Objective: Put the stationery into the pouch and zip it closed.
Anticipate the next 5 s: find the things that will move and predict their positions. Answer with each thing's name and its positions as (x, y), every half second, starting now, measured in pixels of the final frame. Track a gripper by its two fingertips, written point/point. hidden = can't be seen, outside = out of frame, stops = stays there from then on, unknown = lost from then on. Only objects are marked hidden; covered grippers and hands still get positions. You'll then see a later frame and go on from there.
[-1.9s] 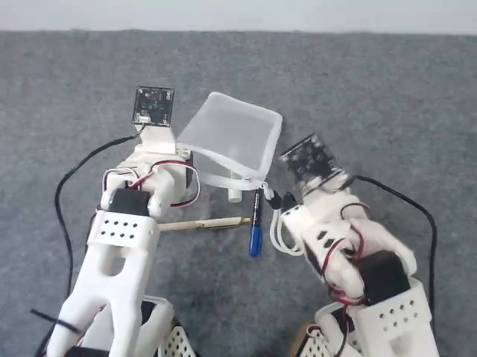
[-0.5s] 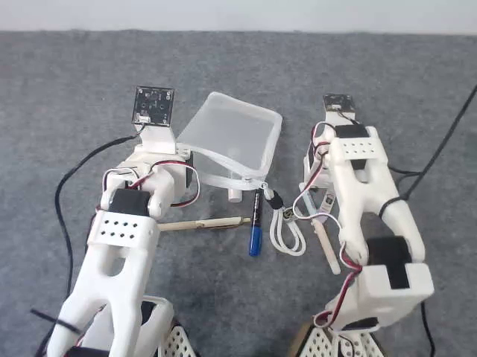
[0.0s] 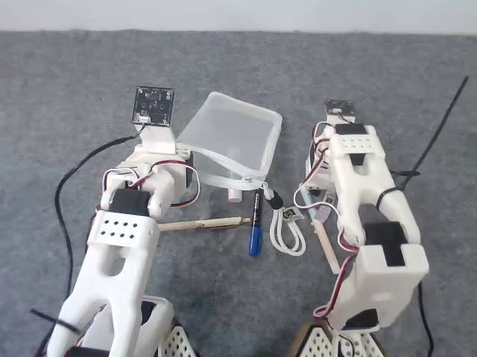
translucent zipper pouch: (231, 141) (231, 141) (230, 141) (224, 141) (207, 141) (191, 130) (181, 102) (181, 101) (182, 103) (184, 104) (186, 105)
small purple case: (328, 202) (324, 201) (322, 197) (323, 194) (322, 193) (320, 189) (318, 177) (283, 109) (251, 83) (218, 57) (201, 58)
left gripper: (174, 151)/(180, 152) (174, 151)/(180, 152) (174, 150)/(180, 152) (166, 143)/(172, 144) (149, 128)/(155, 129) (137, 118)/(142, 118) (132, 108)/(137, 105) (133, 109)/(138, 106) (134, 111)/(139, 107) (136, 113)/(141, 109) (139, 114)/(144, 111)
right gripper: (320, 190)/(341, 189) (318, 188)/(333, 187) (318, 183)/(329, 183) (318, 181)/(330, 181) (318, 180)/(330, 180) (316, 175)/(328, 175) (315, 162)/(328, 164) (268, 105)/(293, 103) (236, 78)/(261, 74) (204, 51)/(229, 45) (188, 52)/(212, 45)

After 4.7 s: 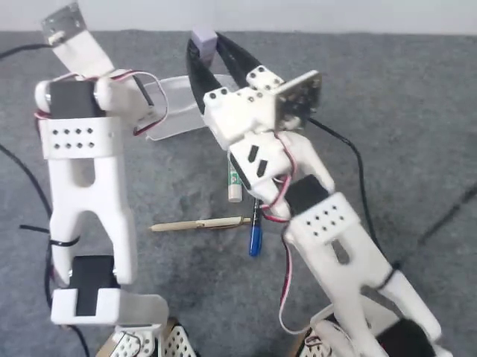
translucent zipper pouch: (184, 105) (187, 106) (190, 108) (191, 111) (189, 116) (183, 112) stops
small purple case: (205, 47) (199, 65) (195, 76) hidden hidden hidden hidden hidden hidden hidden hidden
right gripper: (191, 40)/(216, 33) (186, 60)/(209, 53) (182, 78)/(205, 68) (178, 91)/(206, 74) (184, 106)/(213, 85) (227, 128)/(239, 120) (274, 167)/(291, 165) (283, 181)/(303, 177) (296, 196)/(315, 190) (295, 198)/(314, 192) (297, 192)/(313, 188)

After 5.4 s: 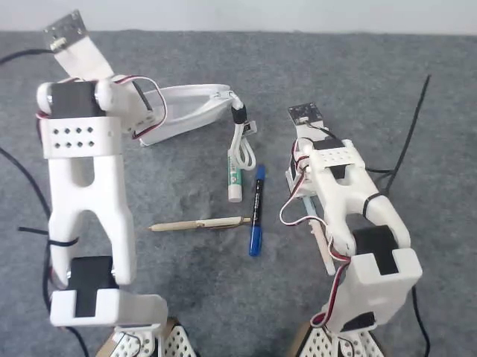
pink and light blue pen: (317, 230) (316, 234) (313, 242) (310, 243) (295, 233) (262, 193) (230, 151) (215, 130) (210, 115) (198, 100) hidden
right gripper: (300, 192)/(309, 189) (300, 193)/(308, 190) (297, 198)/(305, 195) (294, 205)/(303, 202) (276, 198)/(289, 193) (252, 165)/(269, 159) (230, 133)/(250, 125) (223, 122)/(243, 112) (220, 110)/(237, 98) (198, 89)/(212, 79) (185, 108)/(204, 88)

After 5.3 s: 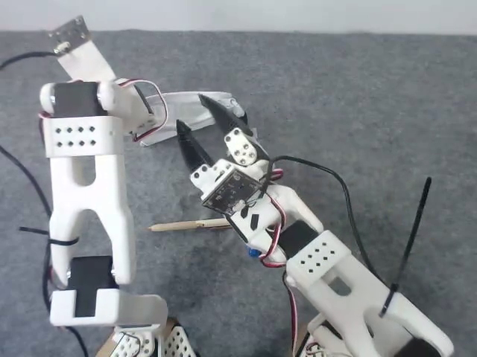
translucent zipper pouch: (185, 116) (169, 112) (154, 107) (142, 103) stops
left gripper: (137, 118)/(142, 115) (123, 119)/(128, 115) (109, 119)/(114, 115) (98, 119)/(103, 115) stops
right gripper: (177, 120)/(199, 94) (191, 135)/(213, 111) (205, 151)/(226, 128) (218, 164)/(239, 144) (229, 168)/(250, 153) (241, 173)/(260, 162) (249, 175)/(266, 169) (253, 173)/(265, 170) (255, 170)/(264, 168) (255, 165)/(264, 163) (257, 155)/(267, 153)

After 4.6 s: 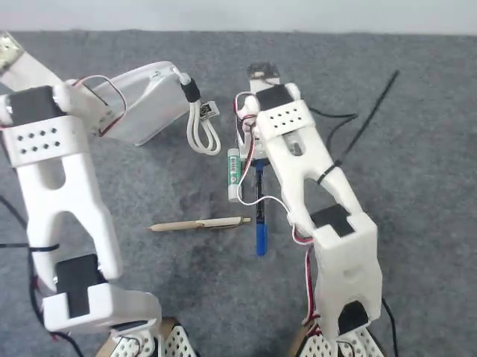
blue and black marker: (260, 206) (264, 202) (252, 210) (237, 199) (208, 151) (189, 97) (177, 76) (162, 78) hidden hidden hidden
right gripper: (255, 164)/(264, 162) (258, 152)/(268, 151) (243, 158)/(253, 155) (230, 150)/(241, 146) (222, 107)/(237, 106) (216, 60)/(233, 58) (193, 50)/(211, 45) (160, 62)/(177, 54) (125, 105)/(138, 83) (135, 113)/(157, 78) (162, 132)/(187, 103)

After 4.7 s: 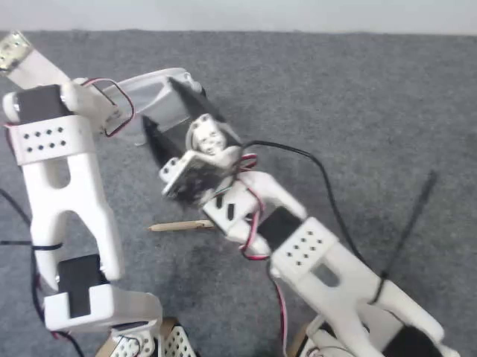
translucent zipper pouch: (149, 106) (149, 106) (133, 104) (117, 103) (117, 103) (117, 103) (117, 103) (117, 103) (117, 103) (128, 104) (139, 106)
beige pen: (200, 224) (200, 224) (200, 224) (200, 224) (200, 224) hidden hidden (238, 239) (237, 245) (243, 250) (248, 254)
left gripper: (105, 118)/(110, 114) (105, 118)/(110, 114) (91, 120)/(95, 116) (75, 123)/(80, 118) (75, 123)/(79, 118) (75, 123)/(79, 118) (75, 123)/(79, 118) (75, 123)/(79, 118) (75, 123)/(79, 118) (86, 121)/(91, 116) (98, 120)/(102, 115)
right gripper: (142, 115)/(168, 77) (175, 144)/(200, 121) (190, 181)/(211, 166) (184, 215)/(200, 200) (186, 233)/(200, 216) (208, 228)/(215, 219) (209, 230)/(214, 222) (204, 223)/(209, 216) (206, 225)/(212, 219) (210, 228)/(216, 221) (214, 231)/(220, 224)

